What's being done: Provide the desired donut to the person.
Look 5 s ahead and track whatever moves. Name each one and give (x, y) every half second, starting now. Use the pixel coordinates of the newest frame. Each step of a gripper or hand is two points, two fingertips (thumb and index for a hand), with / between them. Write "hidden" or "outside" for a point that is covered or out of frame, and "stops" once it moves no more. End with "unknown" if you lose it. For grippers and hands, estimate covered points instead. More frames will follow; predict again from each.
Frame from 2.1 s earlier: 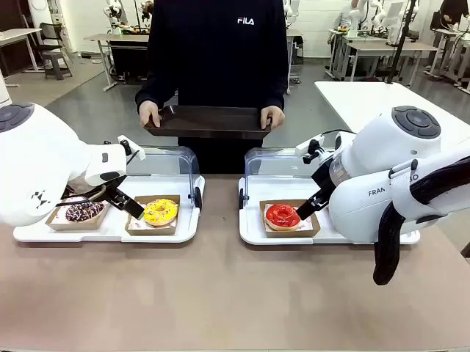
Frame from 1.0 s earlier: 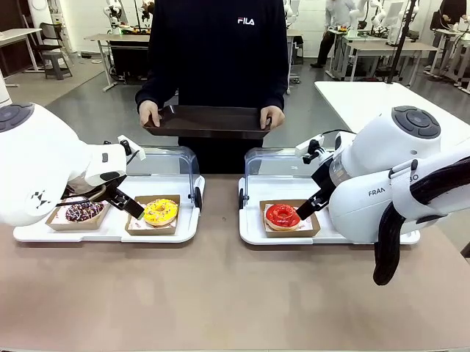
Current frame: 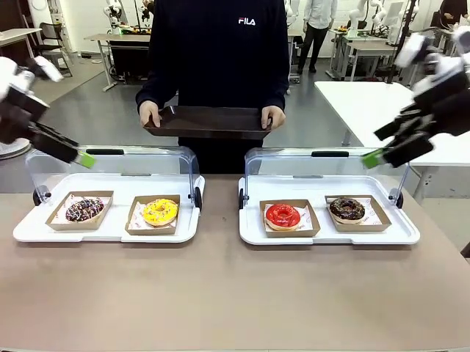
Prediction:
dark brown serving tray: (209, 122) (209, 122) (209, 122) (209, 121) (208, 120) (209, 120) (213, 120) (219, 118) (222, 117) (209, 119) (210, 119)
hand on the left: (158, 125)/(145, 127) (159, 125)/(145, 127) (159, 125)/(145, 126) (159, 125)/(145, 125) (159, 124)/(145, 125) (159, 123)/(145, 124) (154, 124)/(137, 125) (121, 133)/(94, 138) (107, 132)/(85, 144) stops
hand on the right: (264, 128)/(273, 129) (264, 127)/(273, 128) (264, 127)/(273, 128) (264, 126)/(273, 128) (264, 125)/(272, 127) (265, 124)/(273, 127) (270, 121)/(276, 128) (275, 120)/(280, 126) (278, 117)/(283, 123) (264, 118)/(270, 124) (265, 117)/(271, 123)
robot's left gripper: (105, 159)/(87, 144) (58, 149)/(43, 133) (53, 148)/(38, 133) (51, 152)/(37, 137) (49, 156)/(35, 141) stops
robot's right gripper: (385, 128)/(372, 154) (434, 123)/(431, 147) (442, 123)/(440, 146) (447, 120)/(444, 142) (461, 117)/(454, 137) stops

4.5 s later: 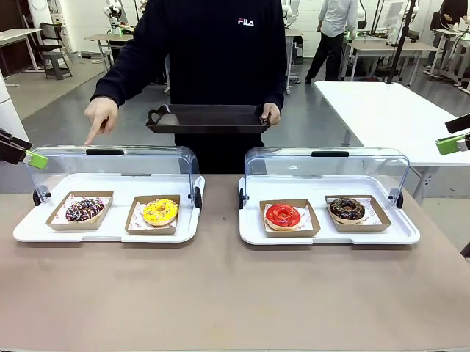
robot's left gripper: (49, 157)/(34, 142) (49, 157)/(34, 142) (49, 157)/(34, 142) (56, 200)/(49, 178) (14, 224)/(24, 194) (27, 227)/(41, 198) (45, 223)/(58, 197) (51, 226)/(64, 202) (54, 223)/(62, 206) (54, 224)/(60, 212) (59, 219)/(59, 218)

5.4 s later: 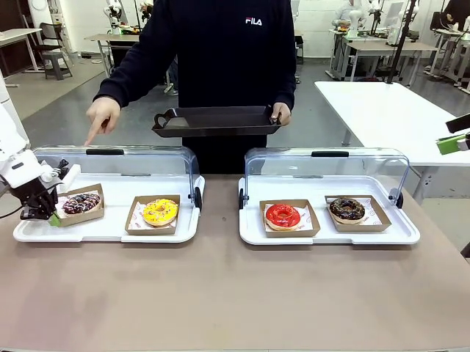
boxed chocolate donut with colorful sprinkles: (78, 205) (60, 207) (41, 206) (17, 188) (0, 180) (0, 181) (0, 181) (0, 181) (0, 181) (71, 106) (157, 99)
dark brown serving tray: (217, 122) (218, 122) (218, 122) (219, 122) (217, 122) (216, 122) (203, 125) (199, 128) (199, 130) (204, 130) (205, 130)
hand on the left: (107, 133)/(85, 144) (107, 133)/(86, 144) (112, 132)/(93, 143) (138, 128)/(126, 133) (162, 115)/(153, 123) (155, 114)/(152, 123) (131, 114)/(134, 126) (122, 115)/(127, 128) (123, 118)/(128, 131) (128, 118)/(134, 132) (130, 118)/(135, 132)
hand on the right: (273, 117)/(280, 124) (274, 117)/(281, 124) (275, 117)/(281, 124) (275, 118)/(282, 124) (275, 118)/(281, 125) (277, 115)/(279, 125) (278, 119)/(277, 129) (278, 121)/(277, 131) (278, 123)/(276, 132) (283, 122)/(280, 132) (283, 122)/(281, 132)
robot's left gripper: (60, 217)/(60, 217) (45, 219)/(46, 218) outside outside outside outside outside outside outside (33, 113)/(34, 112) (135, 98)/(136, 98)

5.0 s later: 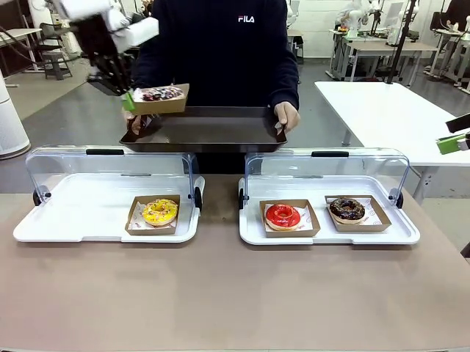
boxed chocolate donut with colorful sprinkles: (157, 99) (177, 121) (179, 129) (178, 129) (178, 129) (178, 129) (178, 129) (181, 121) (187, 115) (192, 115) (196, 115)
dark brown serving tray: (205, 130) (203, 131) (203, 133) (203, 132) (203, 132) (204, 133) (204, 132) (206, 125) (210, 119) (214, 119) (217, 119)
hand on the left: (130, 118)/(135, 132) (128, 119)/(134, 133) (128, 121)/(135, 135) (127, 121)/(134, 135) (128, 121)/(134, 135) (128, 121)/(135, 135) (129, 121)/(135, 135) (135, 114)/(138, 127) (144, 110)/(148, 121) (152, 109)/(156, 120) (157, 109)/(159, 120)
hand on the right: (283, 122)/(281, 132) (283, 123)/(280, 132) (283, 126)/(279, 134) (282, 125)/(279, 134) (282, 125)/(279, 134) (283, 127)/(280, 135) (282, 127)/(279, 135) (279, 120)/(276, 128) (275, 112)/(276, 123) (277, 110)/(277, 123) (277, 114)/(279, 123)
robot's left gripper: (135, 98)/(136, 98) (159, 119)/(160, 119) (156, 130)/(163, 125) (151, 128)/(166, 117) (146, 126)/(167, 110) (143, 123)/(165, 107) (145, 123)/(166, 107) (103, 75)/(117, 57) (52, 130)/(49, 102) (36, 148)/(29, 119) (26, 146)/(22, 115)

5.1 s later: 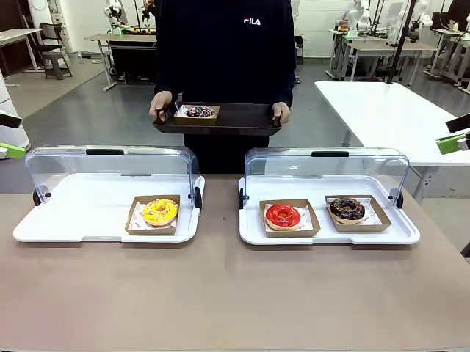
boxed chocolate donut with colorful sprinkles: (197, 114) (201, 114) (203, 114) (202, 113) (199, 114) (202, 114) (209, 115) stops
dark brown serving tray: (218, 120) (222, 119) (225, 119) (224, 117) (221, 118) (224, 119) (231, 119) (234, 119) stops
hand on the left: (158, 109)/(159, 120) (161, 110)/(163, 120) (163, 112)/(162, 123) (158, 120)/(152, 138) (159, 121)/(154, 146) (157, 121)/(154, 146) (160, 120)/(154, 146) stops
hand on the right: (277, 115)/(280, 123) (280, 115)/(283, 122) (283, 115)/(286, 122) (281, 115)/(284, 121) (277, 113)/(281, 120) (282, 112)/(286, 119) (288, 112)/(292, 118) stops
robot's left gripper: (26, 146)/(22, 115) (27, 147)/(23, 115) (26, 147)/(22, 115) (26, 147)/(22, 115) (26, 147)/(22, 115) (26, 147)/(22, 115) (26, 147)/(22, 115) (28, 146)/(24, 115) (106, 164)/(104, 137) (123, 213)/(128, 187) (123, 214)/(129, 187)

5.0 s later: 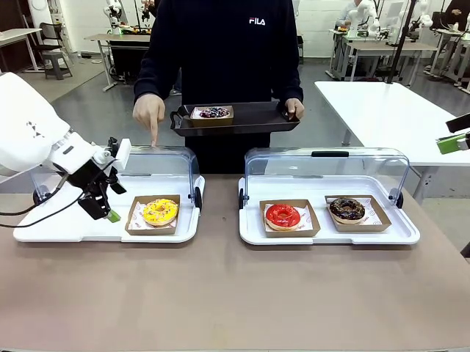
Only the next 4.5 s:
boxed yellow frosted donut: (154, 214) (155, 214) (157, 213) (159, 211) (160, 210) (156, 209) (151, 201) (139, 166) (117, 153) (121, 150)
hand on the left: (162, 120)/(154, 146) (162, 120)/(154, 146) (162, 120)/(154, 146) (162, 120)/(154, 146) (162, 120)/(154, 146) (162, 120)/(154, 146) (163, 120)/(154, 146) (162, 119)/(156, 142) (167, 112)/(168, 127) (172, 114)/(172, 125)
robot's left gripper: (123, 214)/(129, 187) (139, 224)/(146, 198) (140, 223)/(145, 198) (142, 224)/(146, 207) (143, 219)/(144, 215) (145, 216)/(145, 216) (132, 222)/(132, 221) (117, 174)/(117, 174) (95, 170)/(95, 169) (98, 167)/(98, 167)

